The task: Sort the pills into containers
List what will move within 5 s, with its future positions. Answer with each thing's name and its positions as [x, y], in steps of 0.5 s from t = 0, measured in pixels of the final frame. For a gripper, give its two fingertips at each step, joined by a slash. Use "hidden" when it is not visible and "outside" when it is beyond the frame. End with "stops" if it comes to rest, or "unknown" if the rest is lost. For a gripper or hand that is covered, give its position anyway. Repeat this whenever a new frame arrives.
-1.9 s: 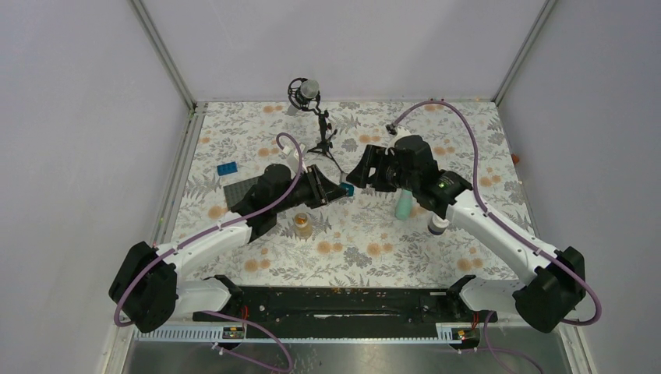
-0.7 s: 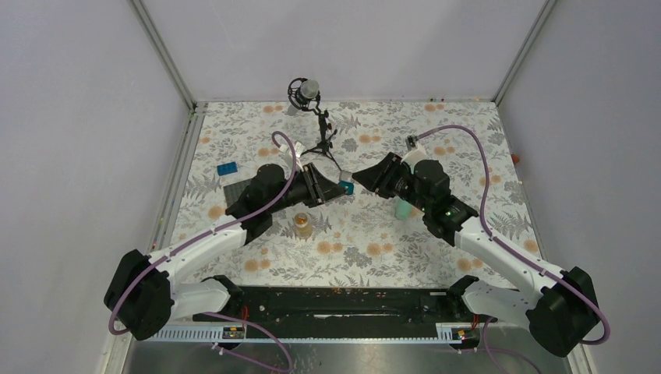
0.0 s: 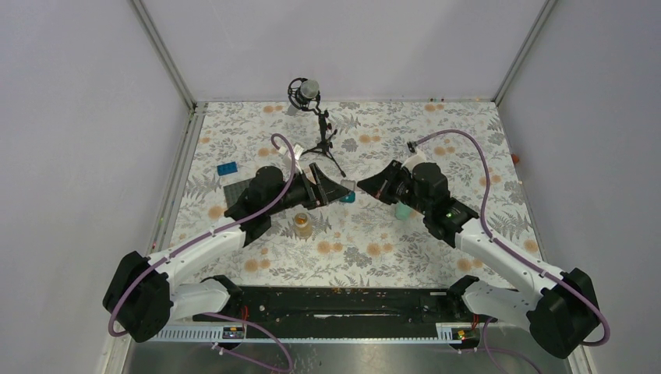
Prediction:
teal pill box with clear lid: [348, 192] [352, 220] [354, 239] stops
clear bottle of amber pills: [302, 224] [302, 224] [302, 224] [302, 224] [302, 224] [302, 224] [313, 212] [324, 216] [335, 223] [338, 218] [335, 210]
orange bottle cap: [301, 219] [301, 219] [301, 219] [301, 219] [301, 219] hidden hidden hidden [346, 219] [345, 214] [340, 203]
robot's left gripper: [337, 194]/[350, 191] [308, 192]/[329, 189] [286, 194]/[312, 190] [267, 190]/[295, 184] [247, 190]/[275, 179] [244, 193]/[272, 181] [251, 194]/[279, 184] [304, 199]/[327, 210] [333, 216]/[343, 236] [339, 213]/[346, 233] [337, 211]/[343, 224]
robot's right gripper: [359, 183]/[359, 183] [362, 211]/[362, 211] [355, 226]/[360, 226] [345, 210]/[365, 207] [293, 224]/[314, 210] [301, 221]/[313, 214] [309, 211]/[320, 206] [339, 201]/[348, 195] [344, 215]/[351, 208] [343, 213]/[349, 205] [338, 205]/[348, 195]

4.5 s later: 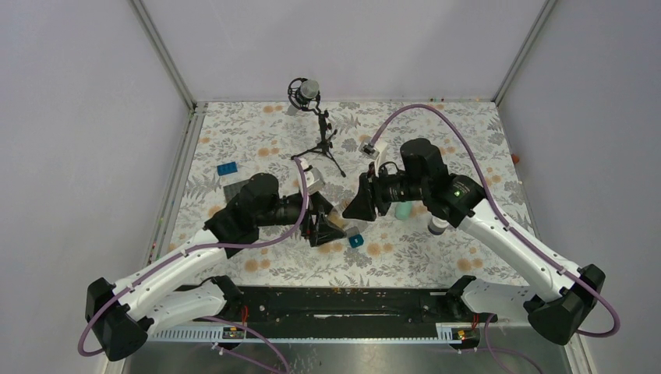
clear bottle of amber pills: [338, 219] [335, 210] [332, 201] [330, 195] [334, 201] [340, 204] [345, 201] [346, 193] [348, 205] [346, 208] [345, 195]
orange bottle cap: [345, 215] [340, 204] [335, 192] [331, 184] [337, 191] [340, 195] [343, 191] [345, 180] [346, 195] [347, 198] [346, 184]
robot's left gripper: [339, 213]/[347, 233] [337, 211]/[343, 224] [328, 195]/[338, 206] [329, 191]/[339, 201] [332, 196]/[342, 207] [346, 219]/[349, 234] [346, 195]/[354, 206] [346, 192]/[355, 201] [351, 205]/[357, 216] [350, 206]/[354, 219] [344, 194]/[353, 203]
robot's right gripper: [343, 213]/[349, 206] [338, 206]/[348, 196] [330, 180]/[343, 178] [326, 176]/[339, 175] [331, 184]/[339, 181] [342, 213]/[343, 203] [336, 178]/[349, 175] [338, 171]/[345, 173] [344, 193]/[348, 186] [341, 190]/[351, 178] [342, 179]/[355, 179]

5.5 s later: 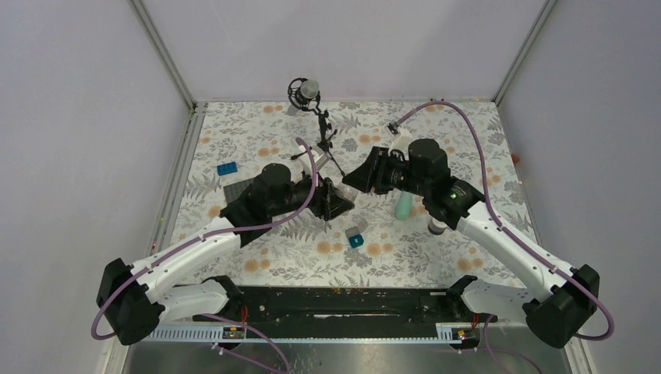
clear bottle of amber pills: [345, 195] [352, 217] [351, 208] [348, 205] [346, 210] [346, 222] [343, 207] [342, 202] [341, 209] [341, 211] [342, 204]
orange bottle cap: [346, 184] [357, 199] [353, 192] [348, 192] [349, 198] [356, 207] [349, 193] [345, 191] [346, 197] [345, 196] [343, 191]
robot's left gripper: [344, 194]/[353, 203] [358, 216]/[361, 225] [354, 208]/[358, 218] [346, 203]/[354, 213] [348, 208]/[354, 218] [349, 221]/[350, 234] [341, 208]/[347, 220] [339, 202]/[348, 213] [343, 207]/[350, 219] [345, 216]/[348, 229] [341, 203]/[349, 214]
robot's right gripper: [344, 179]/[353, 179] [356, 205]/[358, 198] [351, 189]/[365, 177] [341, 186]/[353, 183] [346, 193]/[354, 189] [353, 210]/[357, 196] [341, 184]/[358, 181] [340, 188]/[351, 189] [342, 196]/[348, 191] [341, 205]/[346, 189] [335, 188]/[351, 187]

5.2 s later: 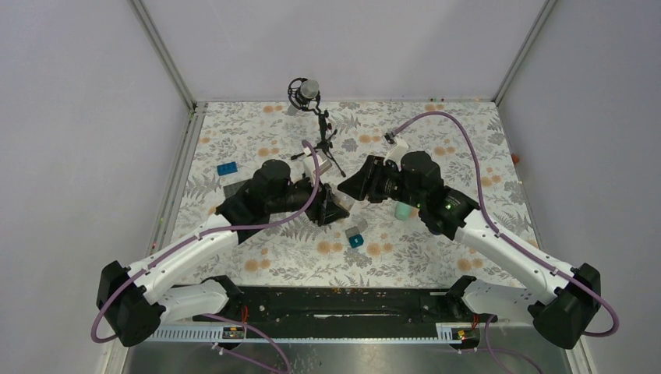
clear bottle of amber pills: [342, 200] [346, 217] [344, 213] [344, 212] [345, 222] [345, 217] [343, 206] [344, 211] [344, 216] stops
orange bottle cap: [344, 190] [351, 200] [342, 201] [346, 202] [355, 203] [351, 201] [345, 192] [347, 198] [350, 201] [352, 199] [353, 196]
robot's left gripper: [340, 201]/[348, 212] [349, 215]/[352, 227] [346, 210]/[350, 223] [344, 208]/[349, 220] [350, 219]/[351, 233] [348, 214]/[350, 227] [343, 206]/[349, 218] [342, 206]/[349, 217] [349, 217]/[350, 231] [350, 223]/[349, 238] [345, 210]/[349, 224]
robot's right gripper: [339, 186]/[348, 186] [344, 208]/[348, 198] [335, 197]/[347, 185] [343, 199]/[351, 194] [352, 215]/[354, 204] [345, 198]/[354, 187] [339, 188]/[352, 186] [339, 190]/[347, 188] [348, 208]/[351, 199] [352, 219]/[351, 206] [345, 202]/[350, 185]

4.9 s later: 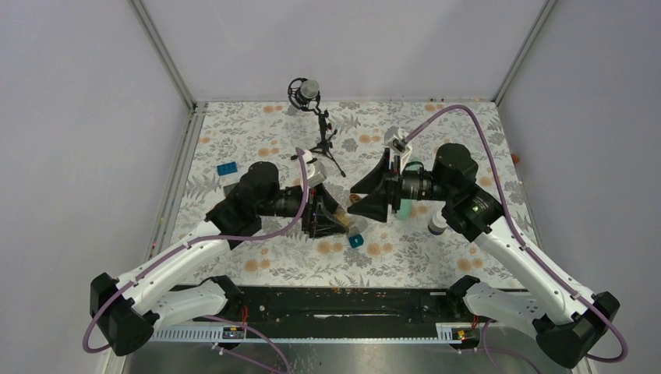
clear bottle of amber pills: [343, 219] [339, 201] [340, 210] [337, 221] [336, 227] [334, 231] [334, 231] hidden hidden hidden hidden
orange bottle cap: [354, 197] [342, 187] [345, 195] [348, 196] [349, 192] hidden hidden [391, 230] stops
robot's left gripper: [347, 214]/[349, 228] [338, 202]/[345, 213] [340, 206]/[346, 219] [342, 219]/[344, 233] [338, 219]/[342, 232] [330, 227]/[337, 240] [332, 229]/[340, 241] [331, 232]/[339, 243] [332, 230]/[340, 242] [326, 234]/[333, 247] [325, 230]/[331, 244]
robot's right gripper: [347, 208]/[350, 189] [337, 183]/[346, 183] [340, 192]/[346, 187] [341, 206]/[343, 194] [350, 189]/[356, 179] [382, 218]/[393, 217] [385, 227]/[397, 226] [384, 229]/[402, 228] [390, 213]/[409, 214] [397, 213]/[417, 215] [401, 212]/[422, 214]

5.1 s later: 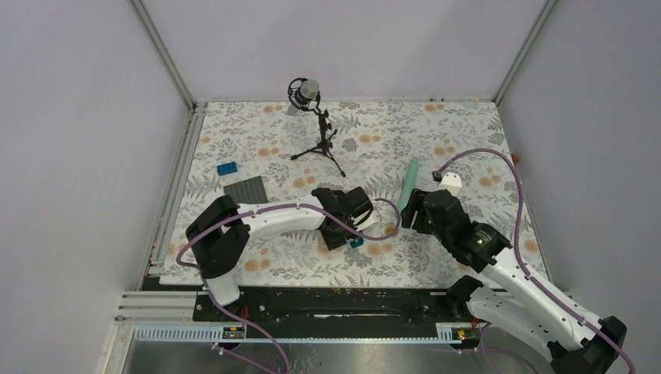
robot's left gripper: [326, 230]/[332, 244] [328, 227]/[333, 242] [328, 225]/[333, 240] [331, 226]/[336, 241] [334, 226]/[338, 241] [334, 223]/[337, 239] [334, 222]/[337, 237] [333, 220]/[335, 235] stops
robot's right gripper: [402, 212]/[423, 214] [408, 211]/[428, 214] [411, 214]/[432, 218] [418, 217]/[437, 220] [433, 209]/[450, 213] [445, 208]/[463, 213] [447, 208]/[466, 213] stops

